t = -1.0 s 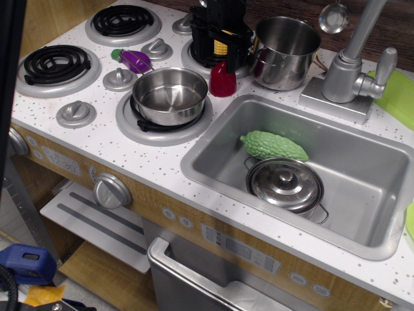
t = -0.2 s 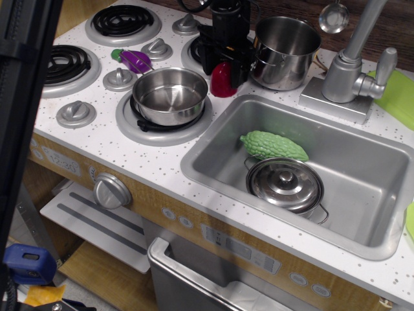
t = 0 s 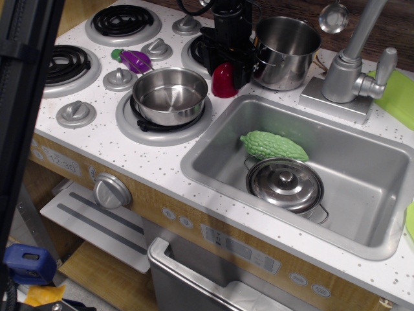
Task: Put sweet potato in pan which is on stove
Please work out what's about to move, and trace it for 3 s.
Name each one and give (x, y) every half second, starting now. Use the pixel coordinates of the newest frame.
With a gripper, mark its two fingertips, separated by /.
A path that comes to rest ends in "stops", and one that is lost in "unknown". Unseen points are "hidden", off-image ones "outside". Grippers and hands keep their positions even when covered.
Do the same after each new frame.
dark red toy sweet potato: (225, 81) (221, 68) (216, 56) (203, 44) (187, 49) (176, 77) (167, 87)
black robot gripper: (214, 76)/(237, 88) (210, 65)/(234, 77) (206, 53)/(230, 66) (193, 41)/(216, 55) (177, 46)/(201, 62) (166, 71)/(193, 89) (156, 81)/(185, 97)

